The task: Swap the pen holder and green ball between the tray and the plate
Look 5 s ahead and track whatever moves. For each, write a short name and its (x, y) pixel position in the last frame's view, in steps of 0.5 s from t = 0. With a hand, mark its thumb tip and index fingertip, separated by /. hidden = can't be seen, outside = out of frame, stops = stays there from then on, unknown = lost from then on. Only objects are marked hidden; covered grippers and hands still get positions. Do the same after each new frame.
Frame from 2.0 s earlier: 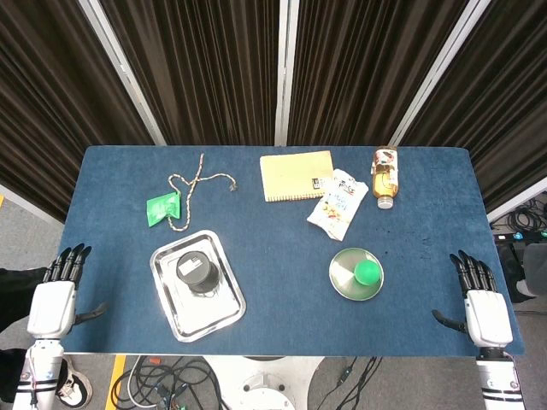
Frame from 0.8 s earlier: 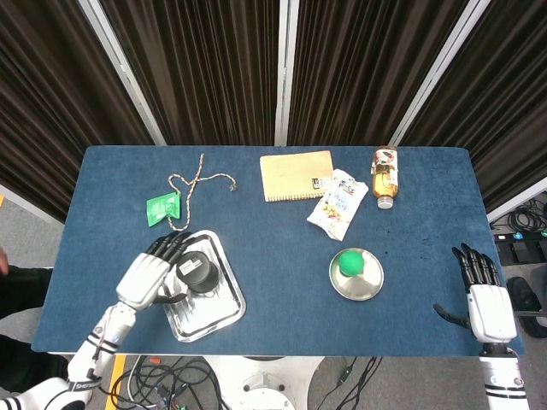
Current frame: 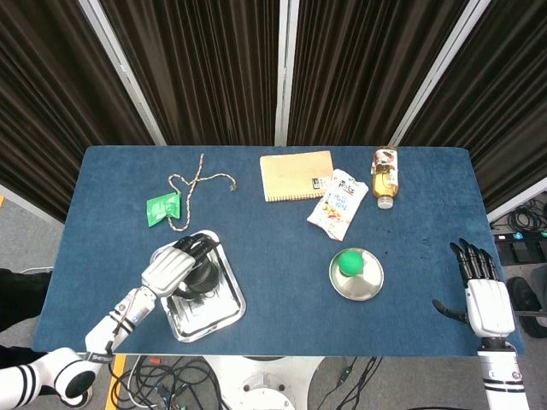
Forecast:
black cylindrical pen holder: (197, 272) (197, 267) (223, 246) (250, 234) (261, 236) stops
left robot hand: (194, 297)/(219, 243) (190, 286)/(212, 250) (217, 266)/(240, 231) (244, 249)/(268, 218) (250, 251)/(277, 216) (234, 255)/(259, 208) (175, 271)/(180, 220) (130, 292)/(121, 239) (129, 295)/(119, 241) (128, 296)/(117, 243) (124, 298)/(111, 246)
right robot hand: (432, 301)/(450, 243) (436, 301)/(455, 243) (440, 300)/(461, 243) (446, 300)/(471, 244) (447, 300)/(473, 244) (443, 300)/(465, 244) (419, 294)/(424, 237) (386, 284)/(376, 230) (365, 281)/(352, 235) (355, 280)/(343, 246) (349, 280)/(336, 250)

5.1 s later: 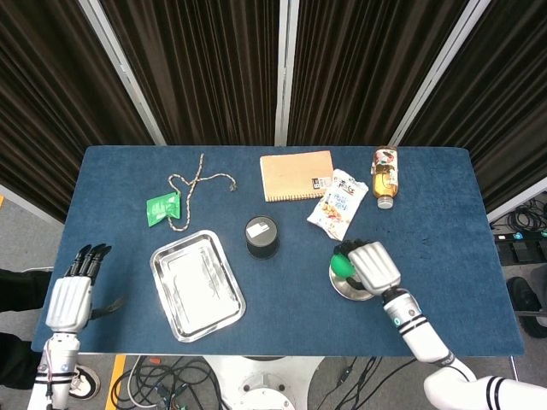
black cylindrical pen holder: (262, 237) (262, 237) (262, 237) (262, 237) (262, 237) (262, 237) (262, 237) (265, 229) (317, 227) (354, 261) (356, 268)
green ball: (343, 265) (300, 278) (273, 284) (271, 285) (268, 278) stops
left robot hand: (123, 299)/(110, 247) (119, 303)/(105, 250) (115, 306)/(103, 252) (115, 306)/(101, 253) (113, 306)/(101, 253) (112, 306)/(98, 254) (109, 306)/(93, 254) (117, 306)/(104, 252) (128, 304)/(120, 250) (131, 306)/(123, 252) (133, 305)/(125, 252)
right robot hand: (348, 280)/(334, 250) (308, 291)/(289, 262) (284, 296)/(261, 269) (284, 297)/(258, 267) (283, 282)/(252, 242) (278, 262)/(247, 217) (266, 255)/(238, 216) (269, 246)/(245, 211) (321, 246)/(302, 209) (359, 280)/(341, 241) (361, 288)/(341, 245)

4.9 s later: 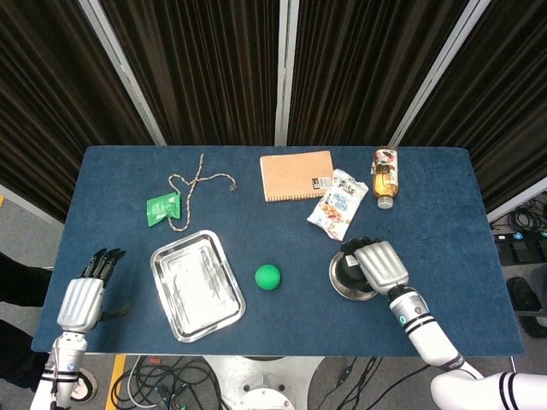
green ball: (268, 277) (268, 277) (268, 277) (268, 277) (268, 277) (268, 277) (268, 277) (268, 278) (267, 277) (222, 277) (197, 275)
left robot hand: (132, 305)/(125, 252) (133, 304)/(127, 251) (150, 300)/(152, 244) (213, 295)/(224, 245) (250, 302)/(276, 258) (255, 297)/(284, 262) (260, 296)/(284, 267) (265, 294)/(284, 272) (265, 293)/(282, 271) (221, 295)/(234, 268) (197, 295)/(205, 260)
right robot hand: (361, 288)/(341, 248) (361, 290)/(341, 236) (362, 281)/(349, 221) (402, 268)/(410, 202) (427, 263)/(444, 199) (436, 261)/(456, 196) (438, 262)/(459, 198) (439, 263)/(460, 200) (441, 262)/(461, 198) (436, 262)/(455, 198) (432, 262)/(452, 199)

